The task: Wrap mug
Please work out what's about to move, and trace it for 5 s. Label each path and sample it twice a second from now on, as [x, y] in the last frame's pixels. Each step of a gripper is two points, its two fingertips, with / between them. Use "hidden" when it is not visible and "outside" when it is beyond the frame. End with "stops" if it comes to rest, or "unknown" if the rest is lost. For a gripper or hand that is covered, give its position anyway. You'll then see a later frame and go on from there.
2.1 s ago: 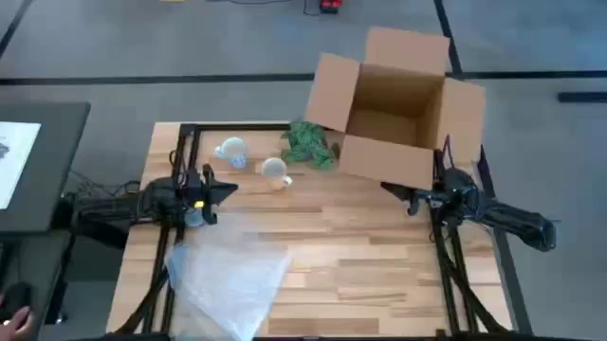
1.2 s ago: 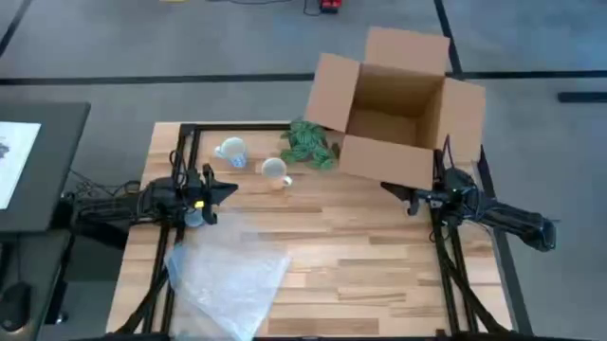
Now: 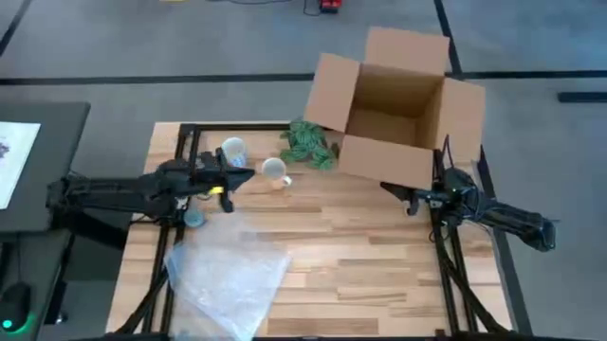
yellow and white mug: [275, 173] [275, 173] [280, 179] [285, 184] [309, 202] [347, 227] [362, 234] stops
left gripper: [255, 170]/[255, 173] [276, 167]/[274, 183] [280, 176]/[279, 187] [285, 185]/[284, 192] [309, 204]/[308, 209] [346, 230]/[344, 234] [361, 234]/[359, 241] [363, 228]/[359, 243] [332, 226]/[329, 242] [299, 225]/[297, 241] [288, 225]/[286, 240]
right gripper: [381, 184]/[380, 186] [381, 184]/[380, 186] [381, 184]/[380, 186] [381, 184]/[380, 186] [381, 184]/[380, 186] [381, 184]/[380, 186] [381, 184]/[380, 186] [381, 184]/[380, 186] [381, 184]/[380, 186] [381, 192]/[380, 194] [380, 233]/[380, 235]

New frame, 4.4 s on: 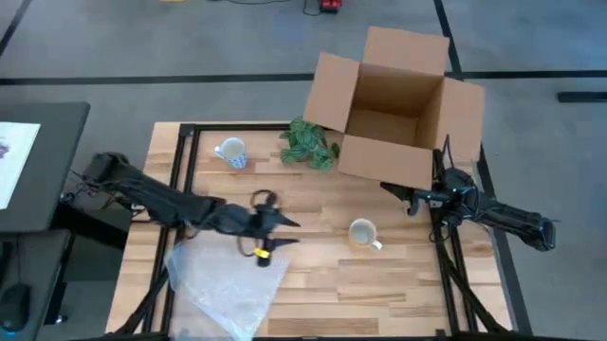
yellow and white mug: [363, 235] [363, 235] [363, 235] [363, 235] hidden hidden hidden [417, 240] stops
left gripper: [301, 225]/[299, 241] [290, 225]/[288, 240] [280, 225]/[278, 240] [276, 224]/[274, 240] [276, 224]/[274, 240] [275, 225]/[274, 240] [275, 227]/[273, 242] [275, 227]/[273, 242] [274, 228]/[272, 242] [245, 222]/[236, 236] [228, 208]/[215, 223]
right gripper: [381, 184]/[380, 186] [380, 225]/[380, 227] [379, 266]/[380, 269] [366, 257]/[367, 268] [358, 238]/[357, 248] [374, 241]/[373, 247] [408, 242]/[406, 247] [414, 242]/[412, 247] [411, 234]/[404, 249] [346, 237]/[346, 253] [323, 245]/[328, 261]

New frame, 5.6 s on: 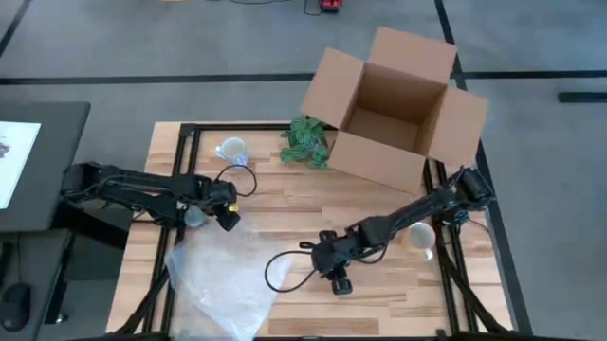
bubble wrap sheet: [229, 278] [230, 278] [237, 265] [247, 254] [270, 262] [265, 264] [261, 252] stops
bubble wrap sheet: [226, 275] [227, 275] [233, 268] [242, 261] [259, 269] [256, 269] [254, 261] [254, 260] [254, 262] [254, 261] [261, 258]
left gripper: [223, 210]/[211, 223] [219, 216]/[217, 218] [230, 200]/[229, 202] [260, 215]/[259, 218] [325, 247]/[323, 255] [317, 257]/[304, 270] [272, 249]/[268, 264] [246, 246]/[247, 260] [238, 244]/[240, 257] [236, 244]/[239, 258] [233, 246]/[237, 261]
right gripper: [325, 249]/[330, 265] [324, 248]/[329, 264] [324, 248]/[329, 264] [335, 242]/[339, 259] [358, 228]/[356, 245] [370, 228]/[363, 244] [307, 227]/[308, 244] [259, 206]/[262, 232] [245, 202]/[247, 224] [244, 213]/[244, 222] [264, 227]/[264, 230]

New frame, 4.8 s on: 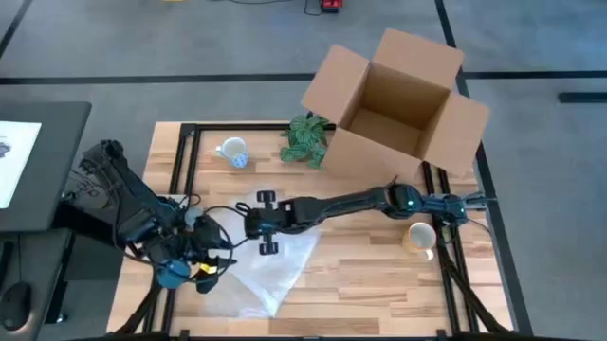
bubble wrap sheet: [262, 253] [268, 253] [278, 257] [290, 262] [291, 261] [272, 255] [256, 253] [268, 260] stops
bubble wrap sheet: [255, 260] [270, 256] [288, 258] [306, 266] [309, 266] [303, 263] [303, 263] [309, 271] [320, 277] stops
left gripper: [233, 246]/[238, 260] [232, 246]/[236, 261] [237, 247]/[239, 263] [254, 256]/[252, 272] [262, 268]/[258, 275] [239, 264]/[238, 267] [218, 256]/[218, 259] [233, 255]/[233, 258] [258, 262]/[256, 276] [257, 261]/[247, 276] [250, 265]/[249, 268]
right gripper: [247, 218]/[247, 222] [290, 240]/[290, 244] [328, 257]/[329, 261] [346, 264]/[347, 268] [347, 264]/[348, 267] [349, 266]/[350, 270] [352, 270]/[353, 275] [358, 267]/[358, 278] [370, 258]/[368, 275] [358, 265]/[360, 282] [348, 276]/[353, 292]

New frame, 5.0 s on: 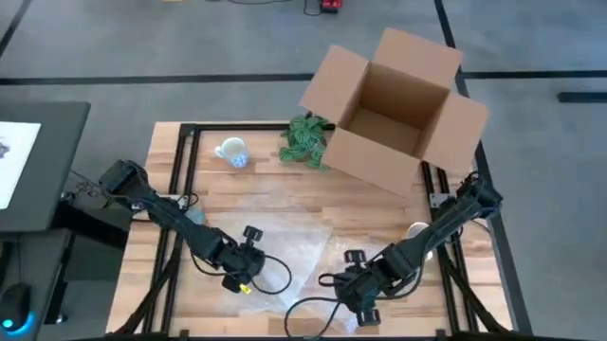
bubble wrap sheet: [268, 260] [256, 253] [252, 261] [240, 272] [231, 277] [223, 280] [218, 281] [215, 281] [212, 281] [215, 283] [220, 283]
bubble wrap sheet: [319, 276] [317, 274] [317, 274] [317, 274] [315, 267] [314, 258] stops
left gripper: [250, 265]/[249, 268] [244, 244]/[244, 246] [233, 258]/[233, 260] [213, 277]/[213, 279] [201, 274]/[201, 277] [192, 266]/[192, 269] [187, 267]/[187, 270] [185, 275]/[185, 278] [184, 283]/[184, 286] [191, 270]/[193, 275] [205, 262]/[207, 268]
right gripper: [348, 276]/[353, 292] [354, 274]/[355, 280] [357, 272]/[357, 276] [355, 270]/[355, 274] [355, 261]/[355, 265] [355, 251]/[355, 254] [351, 247]/[351, 251] [345, 248]/[346, 252] [340, 249]/[340, 253] stops

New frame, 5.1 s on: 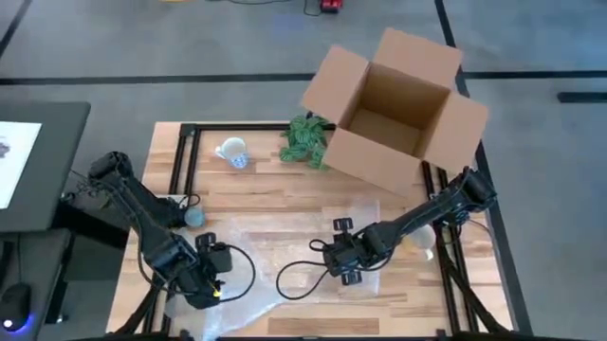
bubble wrap sheet: [313, 255] [313, 255] [313, 255] [313, 255] [313, 255] [312, 255] [311, 257] [313, 256] [319, 256] [328, 260] [332, 261]
left gripper: [207, 260]/[209, 267] [208, 251]/[206, 258] [208, 253]/[203, 260] [207, 263]/[201, 272] [218, 252]/[213, 264] [250, 253]/[245, 268] [235, 261]/[232, 269] [242, 250]/[241, 260] [258, 234]/[257, 248] [261, 231]/[261, 241] [255, 233]/[255, 242]
right gripper: [339, 248]/[340, 252] [337, 246]/[338, 250] [336, 244]/[337, 248] [335, 244]/[336, 248] [333, 243]/[335, 250] [327, 243]/[331, 257] [338, 230]/[337, 243] [345, 232]/[343, 239] [342, 241]/[342, 246] [336, 247]/[336, 251] [325, 246]/[325, 252]

